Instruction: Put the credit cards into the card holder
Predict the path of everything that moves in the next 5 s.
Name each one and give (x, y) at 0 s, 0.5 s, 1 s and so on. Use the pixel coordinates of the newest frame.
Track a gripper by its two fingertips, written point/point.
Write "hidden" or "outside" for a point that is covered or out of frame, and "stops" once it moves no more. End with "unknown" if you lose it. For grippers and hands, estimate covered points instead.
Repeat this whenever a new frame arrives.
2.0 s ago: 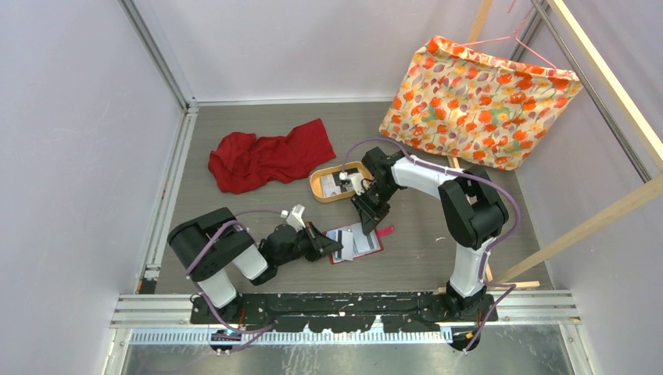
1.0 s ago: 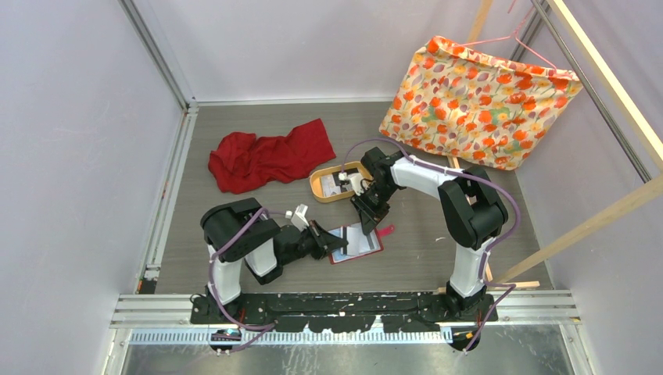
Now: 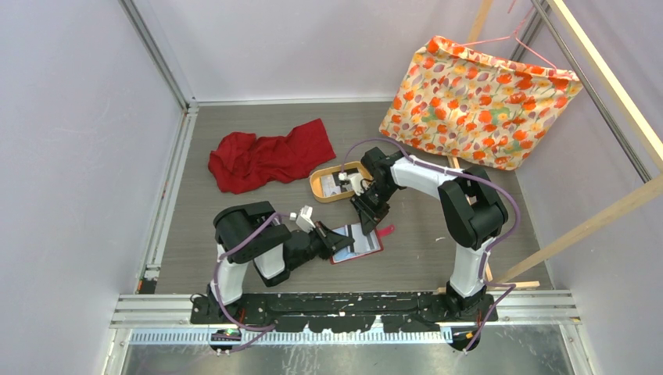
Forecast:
robot's left gripper: (354, 239)/(354, 239) (354, 240)/(355, 239) (354, 240)/(357, 237) (353, 241)/(358, 237) (344, 244)/(350, 241) (338, 245)/(341, 244) (340, 240)/(340, 239) (340, 241)/(341, 241) (345, 241)/(345, 241) (351, 239)/(352, 239) (356, 238)/(356, 238)
robot's right gripper: (365, 234)/(367, 231) (363, 233)/(366, 230) (361, 232)/(363, 230) (363, 233)/(364, 232) (363, 232)/(365, 231) (363, 233)/(365, 231) (366, 226)/(367, 224) (375, 226)/(377, 224) (377, 231)/(378, 230) stops

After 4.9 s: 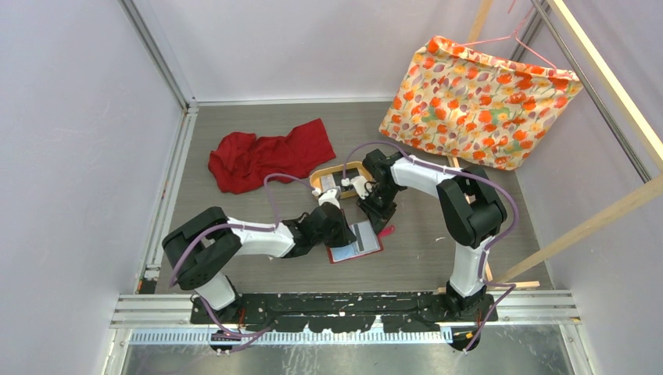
robot's left gripper: (355, 238)/(355, 238) (355, 229)/(357, 229) (320, 220)/(342, 223) (301, 208)/(325, 212) (307, 154)/(330, 154) (305, 152)/(322, 148) (299, 160)/(315, 155) stops
robot's right gripper: (376, 233)/(378, 231) (378, 225)/(380, 222) (385, 213)/(387, 208) (375, 203)/(379, 192) (340, 172)/(347, 164) (332, 179)/(348, 170) (328, 180)/(351, 171) (334, 179)/(358, 172) (335, 181)/(358, 174) (331, 184)/(355, 174) (331, 185)/(353, 175)

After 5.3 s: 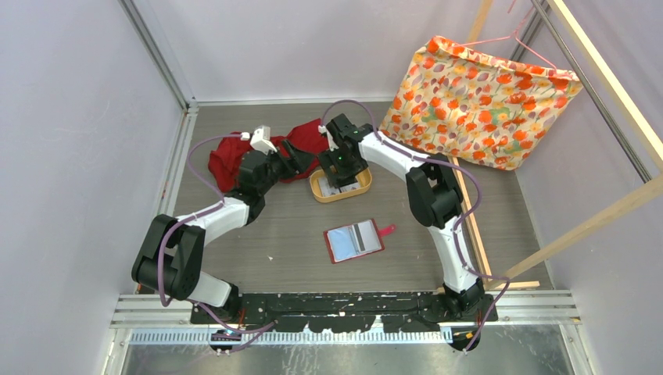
robot's right gripper: (331, 186)/(352, 176) (335, 184)/(350, 178) (331, 188)/(348, 179) (333, 186)/(348, 174) (341, 179)/(351, 170) (338, 180)/(349, 173) (341, 178)/(353, 172) (339, 181)/(352, 175) (341, 182)/(352, 176) (345, 179)/(354, 175) (350, 174)/(358, 169)

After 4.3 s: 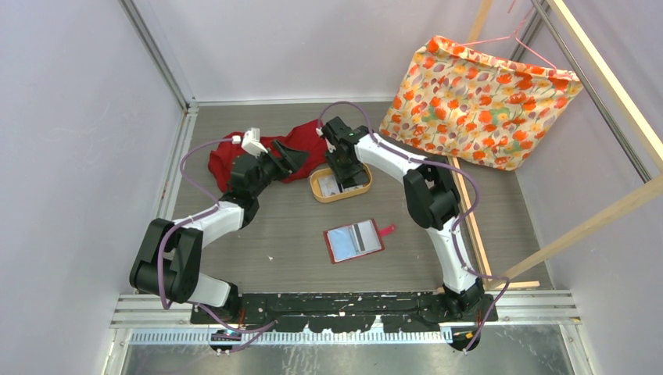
robot's right gripper: (343, 181)/(352, 176) (349, 176)/(357, 171) (345, 175)/(359, 169) (338, 181)/(352, 173) (343, 179)/(356, 171) (344, 180)/(357, 171) (345, 179)/(356, 170) (347, 175)/(356, 167) (349, 167)/(357, 160) (344, 174)/(354, 167) (345, 181)/(355, 174)

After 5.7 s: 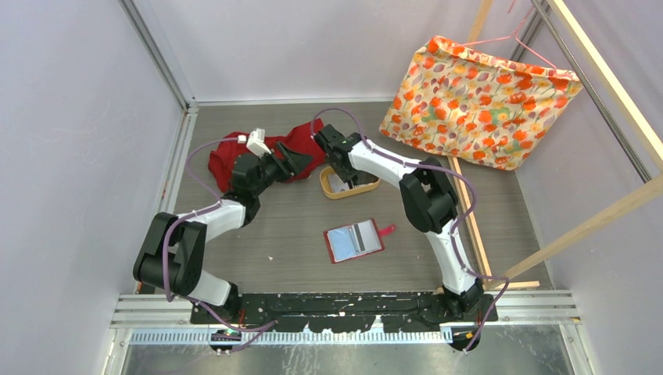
black card: (364, 177) (366, 174) (370, 172) (373, 169) (375, 163) (376, 157) (378, 164) (376, 177) (365, 200) (357, 214) (350, 222)
oval wooden tray: (350, 179) (352, 179) (356, 178) (360, 177) stops
robot's left gripper: (300, 162)/(311, 156) (301, 161)/(312, 156) (305, 161)/(315, 157) (305, 161)/(315, 156) (305, 160)/(315, 156) (306, 160)/(315, 156) (332, 163)/(338, 166) (348, 183)/(353, 197) (346, 204)/(351, 214) (351, 214)/(353, 219) (353, 223)/(353, 223)
robot's right gripper: (352, 176)/(358, 171) (356, 170)/(362, 165) (361, 169)/(366, 165) (369, 167)/(371, 165) (381, 167)/(382, 166) (385, 162)/(385, 162) (381, 156)/(381, 156) (373, 179)/(373, 179) (364, 200)/(364, 200) (362, 206)/(362, 206) (360, 213)/(364, 196)

